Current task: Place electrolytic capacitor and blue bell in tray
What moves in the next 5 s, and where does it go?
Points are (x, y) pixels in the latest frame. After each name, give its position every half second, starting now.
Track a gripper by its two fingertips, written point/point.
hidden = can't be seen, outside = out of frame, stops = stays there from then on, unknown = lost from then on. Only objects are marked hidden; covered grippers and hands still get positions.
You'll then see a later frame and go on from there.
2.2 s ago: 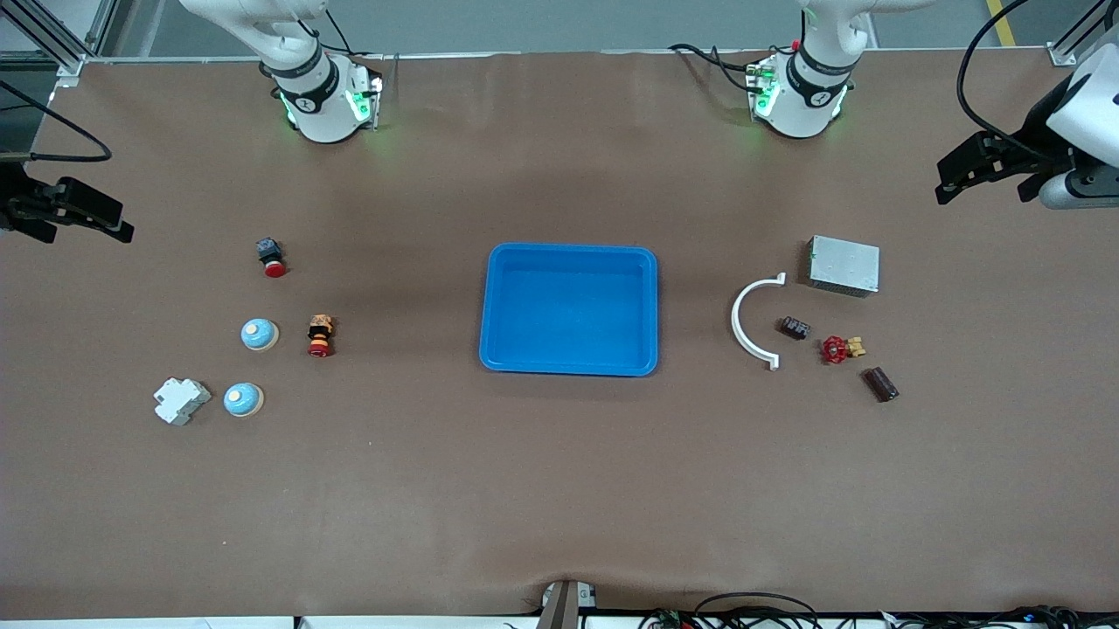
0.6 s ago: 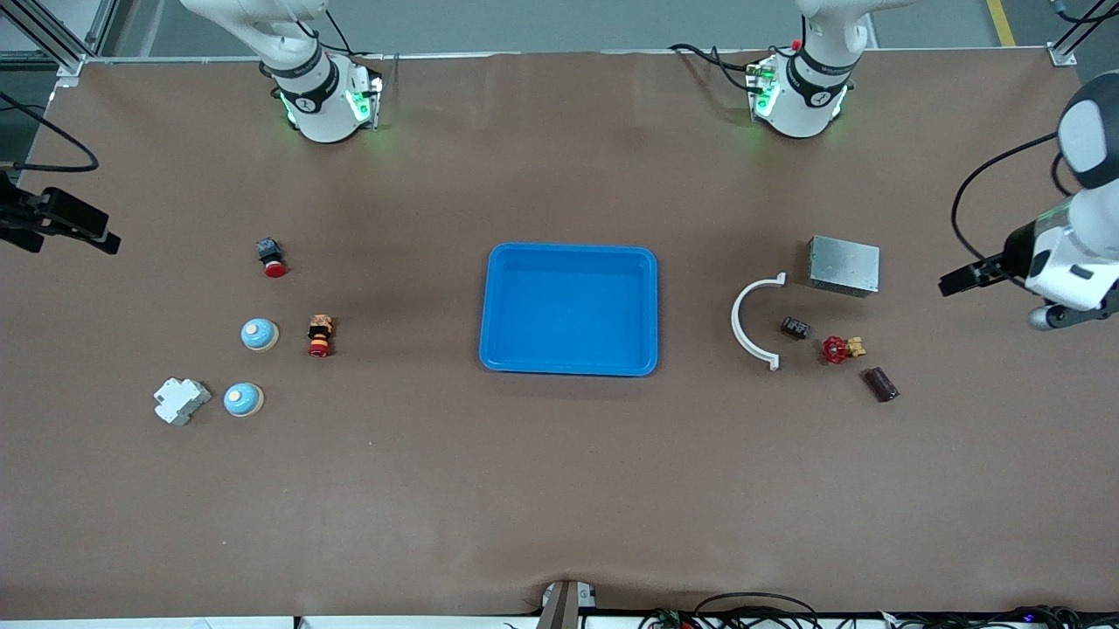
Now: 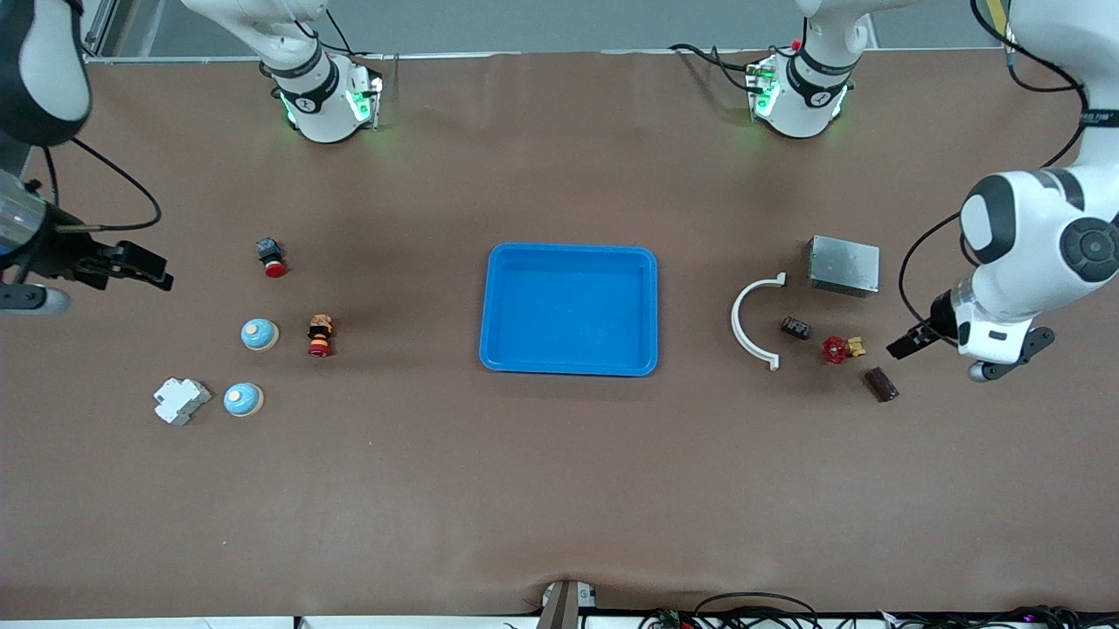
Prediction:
blue bell: (259, 334) (259, 334) (259, 334) (259, 334) (259, 334) (259, 334) (261, 333) (265, 332) (313, 318) (376, 300) (440, 281)
dark brown cylindrical capacitor: (881, 384) (881, 384) (889, 383) (896, 382) (893, 378) (837, 359) (756, 331) (659, 297) (631, 290) stops
robot's left gripper: (894, 352)/(931, 328) (880, 382)/(911, 363) (874, 393)/(903, 377) (877, 388)/(888, 382) (895, 382)/(908, 375) (842, 360)/(854, 352) (758, 343)/(768, 333) (653, 298)/(663, 287) (622, 287)/(630, 276) (615, 301)/(630, 282) (633, 333)/(660, 296)
robot's right gripper: (109, 284)/(169, 285) (166, 302)/(218, 303) (187, 314)/(235, 314) (207, 326)/(251, 327) (223, 329)/(266, 329) (234, 332)/(276, 332) (245, 332)/(274, 332) (253, 331)/(282, 331) (261, 312)/(294, 315) (350, 284)/(380, 294) (427, 267)/(455, 281)

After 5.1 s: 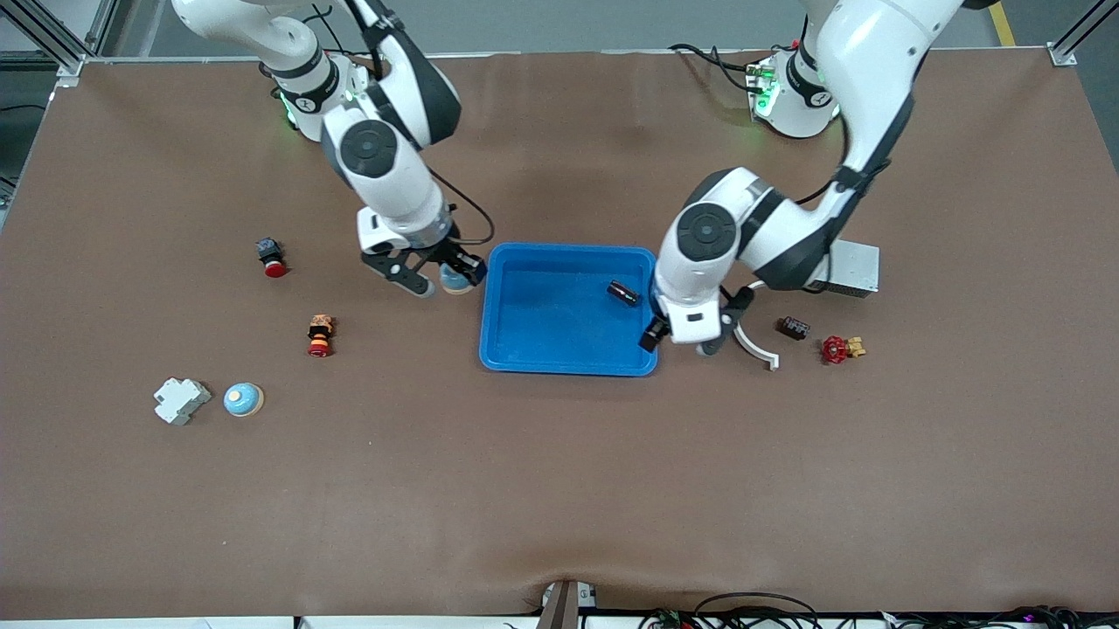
blue bell: (456, 276) (519, 287) (535, 280) (537, 284) stops
short black electrolytic capacitor: (794, 327) hidden (794, 327) (794, 327) (794, 327) (794, 327) (791, 331) (786, 340) (734, 332) (673, 324) (633, 323)
robot's left gripper: (652, 341)/(679, 303) (743, 355)/(771, 313) (790, 357)/(811, 316) (787, 350)/(807, 313) (797, 350)/(813, 317) (795, 349)/(807, 324) (788, 344)/(794, 329) (790, 356)/(796, 341) (741, 351)/(747, 335) (668, 333)/(673, 316) (634, 335)/(639, 320)
robot's right gripper: (446, 265)/(474, 280) (511, 273)/(535, 290) (528, 266)/(552, 283) (530, 271)/(553, 288) (530, 276)/(553, 293) (525, 275)/(554, 296) (523, 276)/(557, 299) (485, 287)/(527, 309) (380, 338)/(430, 352) (282, 381)/(336, 386) (211, 403)/(267, 402)

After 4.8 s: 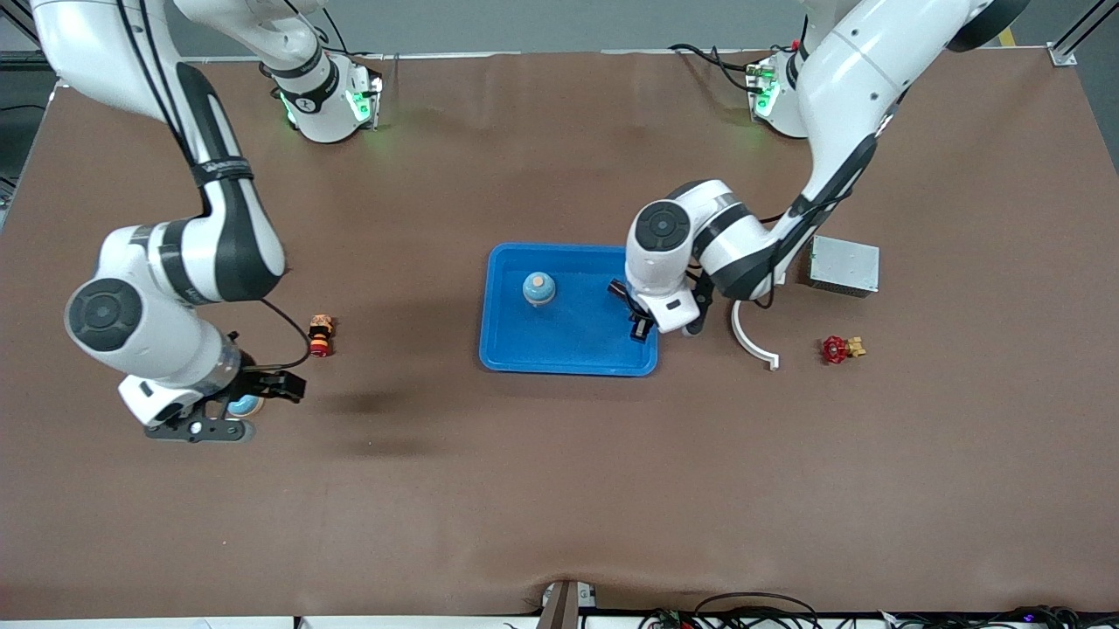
blue bell: (243, 398) (243, 398) (243, 398) (243, 398) (243, 398) (247, 398) (256, 398) (293, 391) (387, 368) (446, 354) (504, 341)
robot's left gripper: (643, 329)/(648, 313) (632, 338)/(638, 319) (640, 366)/(651, 323) (687, 386)/(709, 341) (762, 381)/(798, 339) (829, 376)/(874, 336) (882, 363)/(934, 327) (911, 335)/(972, 305) (964, 293)/(1030, 273) (983, 244)/(1055, 227) (980, 221)/(1052, 204)
robot's right gripper: (241, 396)/(296, 397) (195, 407)/(249, 405) (208, 407)/(256, 405) (204, 405)/(251, 402) (217, 401)/(262, 398) (230, 401)/(260, 400) (235, 398)/(266, 397) (268, 391)/(299, 395) (382, 359)/(410, 372) (465, 325)/(491, 342) (505, 323)/(529, 341)

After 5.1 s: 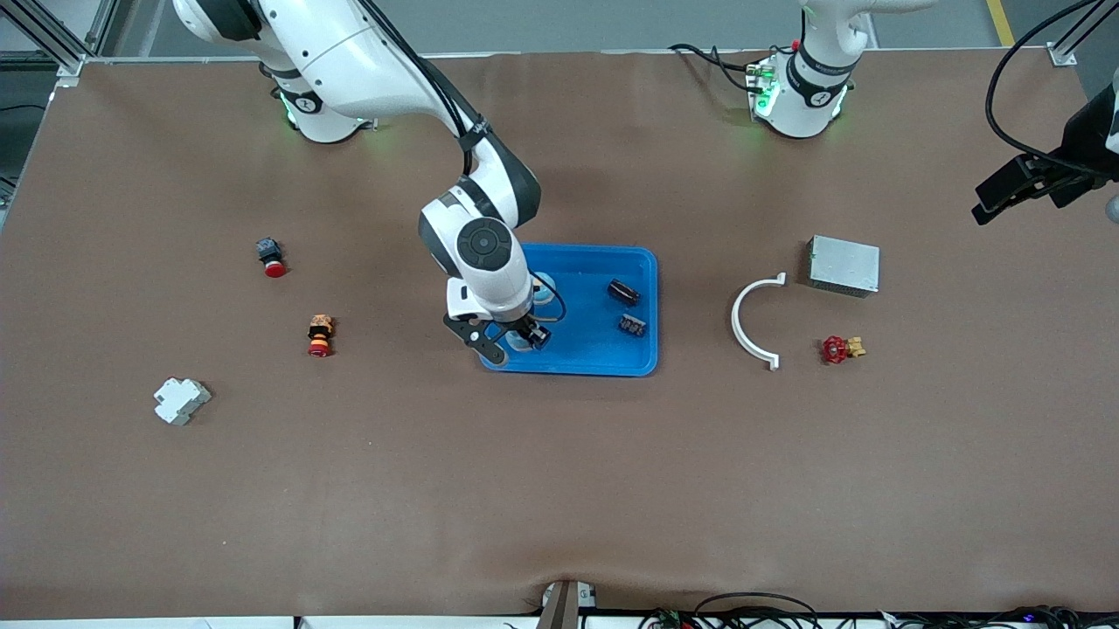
robot's left gripper: (979, 219)/(1051, 203) (951, 216)/(1023, 203) (950, 208)/(1024, 199) (956, 207)/(1030, 198) (954, 205)/(1030, 197) (940, 202)/(1016, 195) (935, 200)/(1011, 195) (935, 201)/(1011, 195) (932, 199)/(1008, 194) (930, 186)/(1006, 181) (925, 172)/(1003, 167)
robot's right gripper: (510, 324)/(533, 341) (523, 316)/(546, 334) (522, 320)/(545, 338) (522, 322)/(545, 340) (519, 320)/(547, 343) (517, 317)/(551, 344) (454, 329)/(497, 353) (300, 359)/(355, 367) (166, 351)/(226, 349) (62, 317)/(130, 317) (43, 266)/(112, 268)

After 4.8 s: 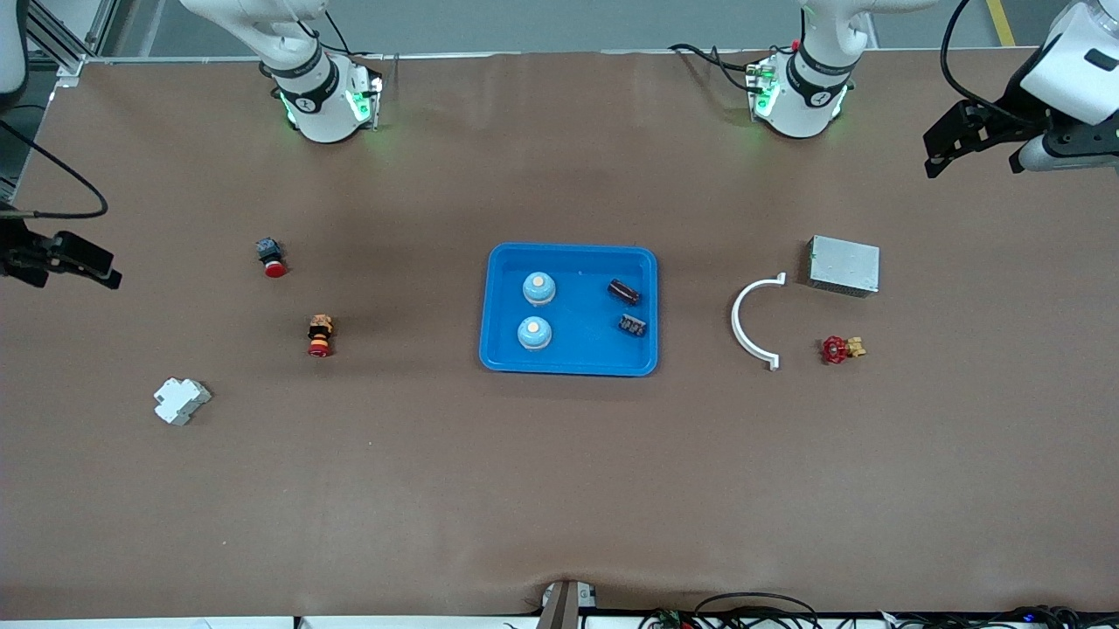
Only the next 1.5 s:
robot's right gripper: (49, 283)/(117, 284) (39, 253)/(109, 255) (28, 232)/(99, 235) (28, 230)/(99, 233)

